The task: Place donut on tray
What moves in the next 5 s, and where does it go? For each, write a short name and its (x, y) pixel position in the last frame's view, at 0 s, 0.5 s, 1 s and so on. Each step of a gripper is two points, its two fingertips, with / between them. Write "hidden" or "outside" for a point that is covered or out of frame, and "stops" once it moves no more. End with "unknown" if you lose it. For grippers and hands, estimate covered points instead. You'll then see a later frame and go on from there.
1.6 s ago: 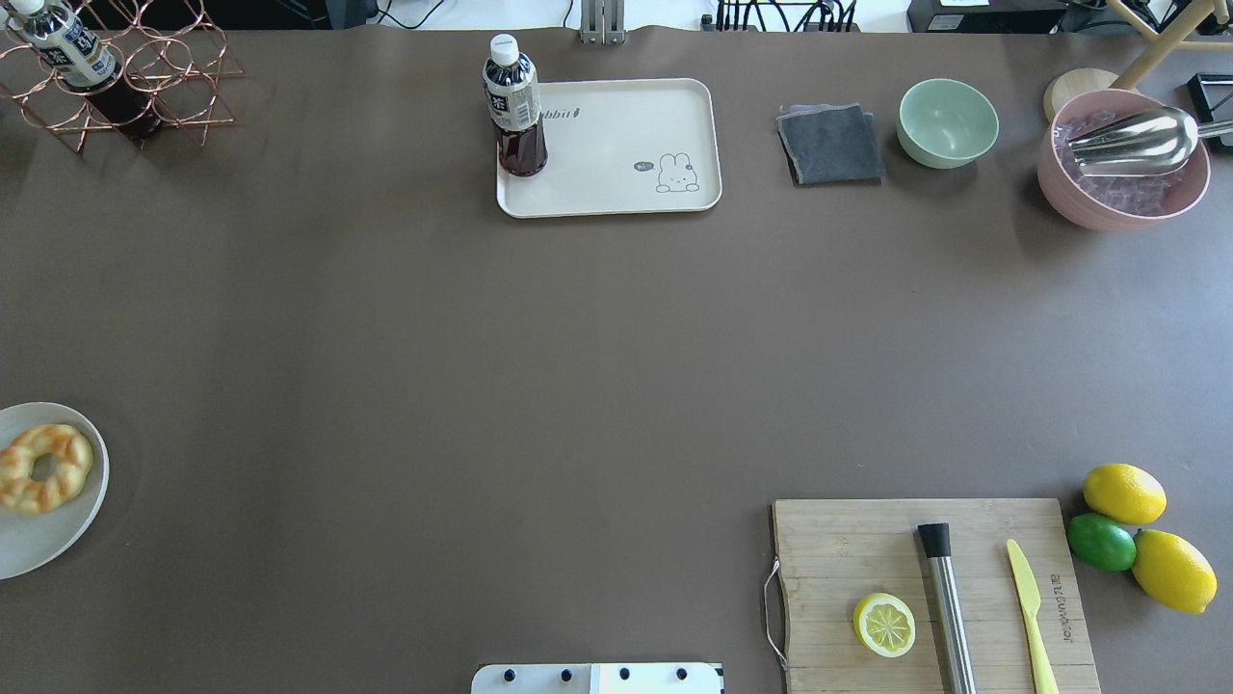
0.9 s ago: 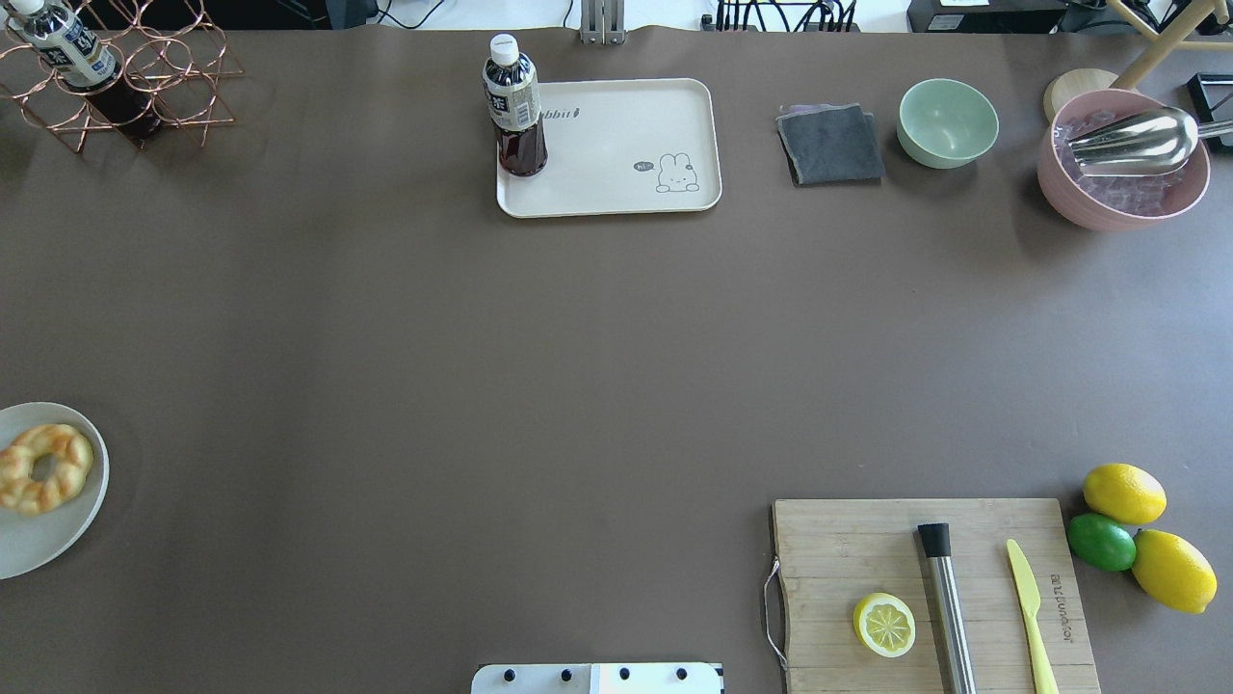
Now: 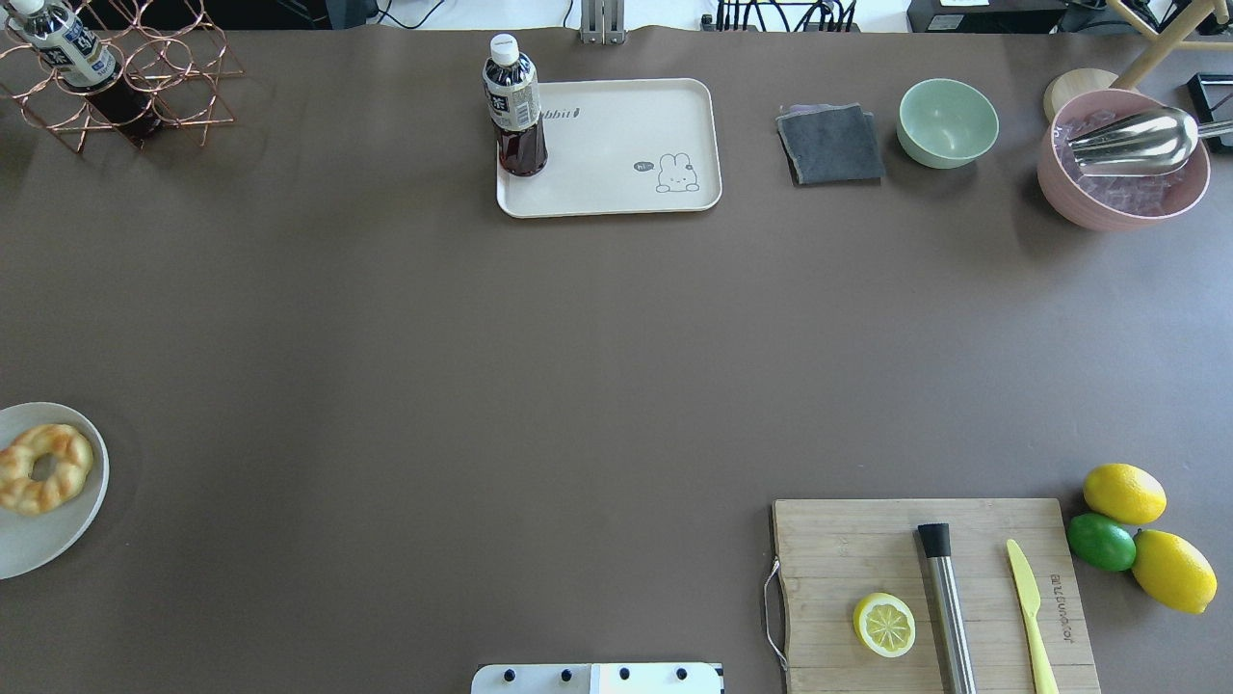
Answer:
round white plate: (17, 492) (17, 492) (17, 492) (17, 492) (17, 492) (17, 492) (17, 492) (17, 492) (18, 491) (37, 481) (98, 417)
golden twisted donut: (42, 468) (42, 468) (42, 468) (42, 468) (42, 468) (42, 468) (42, 468) (42, 468) (43, 468) (62, 459) (120, 396)
robot's left gripper: outside outside outside outside outside outside outside outside outside outside (30, 411)/(32, 411)

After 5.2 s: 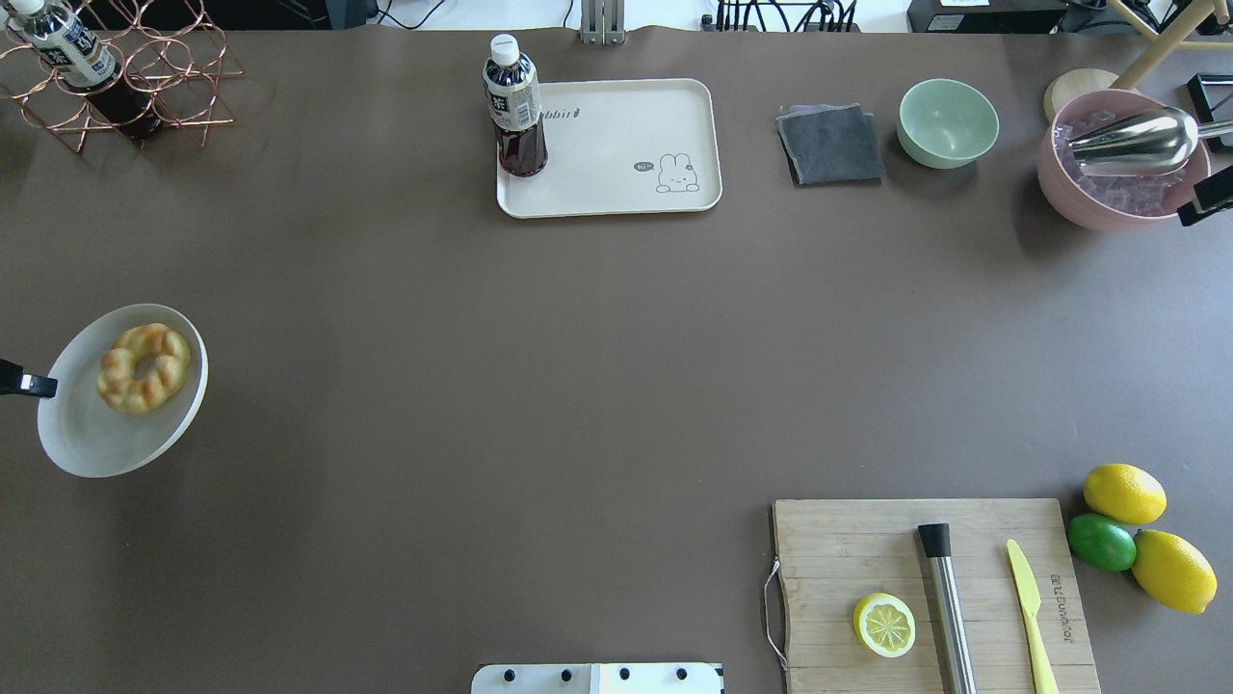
round white plate: (123, 389) (218, 358) (312, 326) (450, 332) (561, 343) (595, 355) (630, 367) (650, 374) stops
golden twisted donut: (145, 368) (234, 336) (323, 305) (449, 308) (551, 317) (585, 328) (619, 338) (638, 345) stops
robot's left gripper: (53, 390)/(55, 390) (123, 347)/(124, 346) (230, 330)/(232, 329) (375, 330)/(378, 329) (485, 367)/(488, 366) (542, 394)/(545, 393) stops
robot's right gripper: (1188, 218)/outside (1056, 234)/(1130, 235) (916, 251)/(990, 260) (785, 278)/(860, 294) (720, 328)/(796, 345) (716, 349)/(792, 367) (719, 367)/(780, 383) (716, 387)/(765, 399) (730, 387)/(751, 392) stops

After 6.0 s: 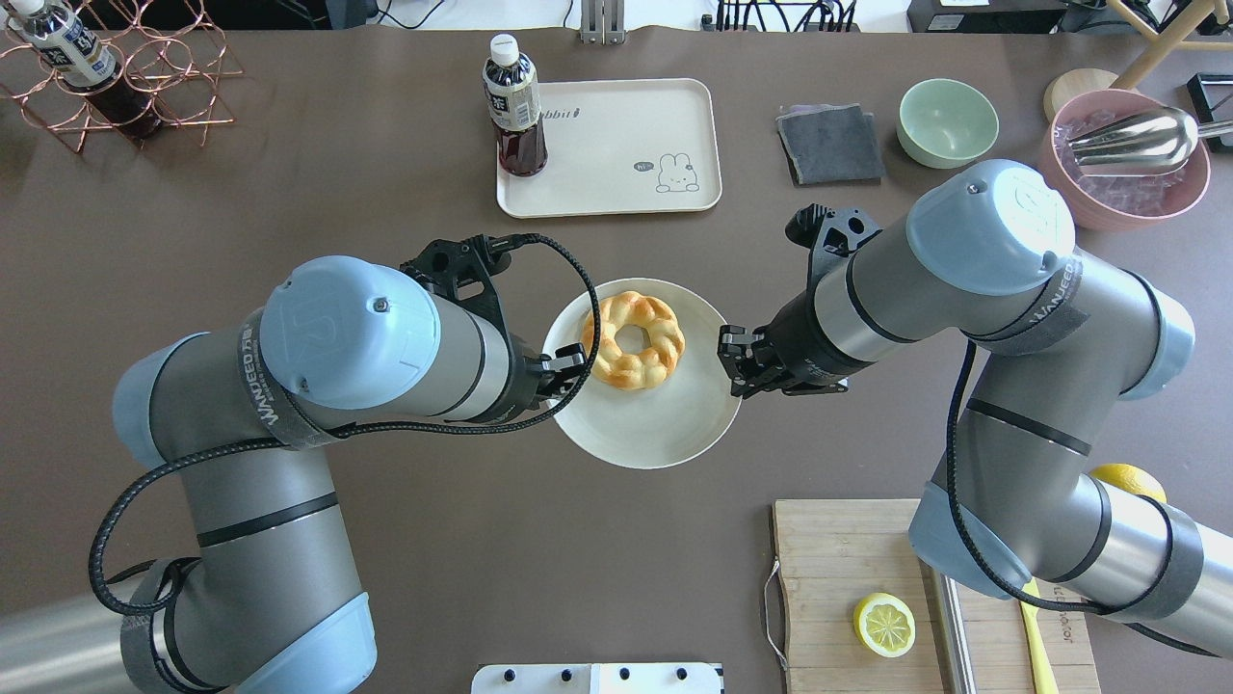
round white plate: (644, 374) (652, 348) (656, 275) (658, 188) (662, 133) (643, 127) (617, 129) stops
golden twisted donut: (632, 341) (642, 316) (650, 248) (656, 166) (662, 114) (645, 109) (621, 113) stops
robot's left gripper: (544, 395)/(556, 391) (467, 400)/(547, 379) (350, 377)/(435, 362) (198, 317)/(283, 317) (23, 240)/(104, 256) outside/(16, 223) outside/(11, 221) outside outside outside outside
robot's right gripper: (735, 388)/(738, 389) (742, 369)/(744, 370) (747, 303)/(750, 304) (729, 205)/(732, 206) (737, 158)/(739, 159) (702, 147)/(704, 147) (664, 146)/(682, 155) (694, 113)/(753, 138) (878, 114)/(948, 123) (1159, 159)/outside outside

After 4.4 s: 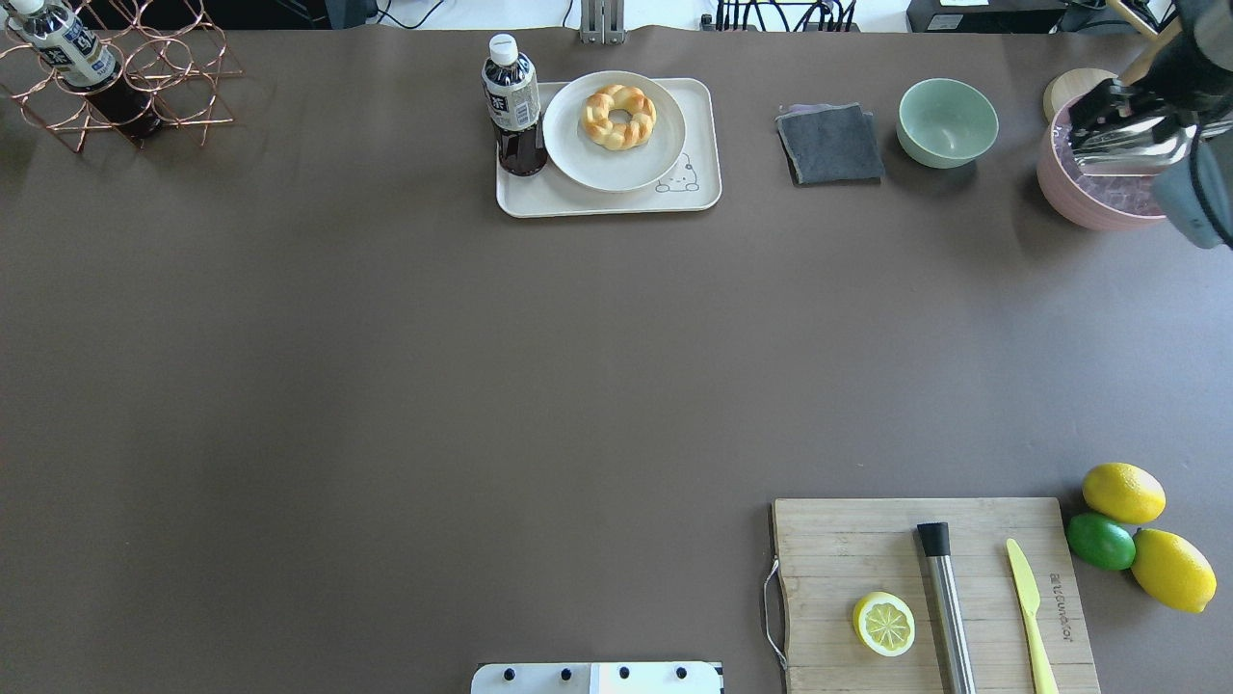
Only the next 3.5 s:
robot's right gripper: (1085, 144)/(1163, 138) outside outside outside outside stops

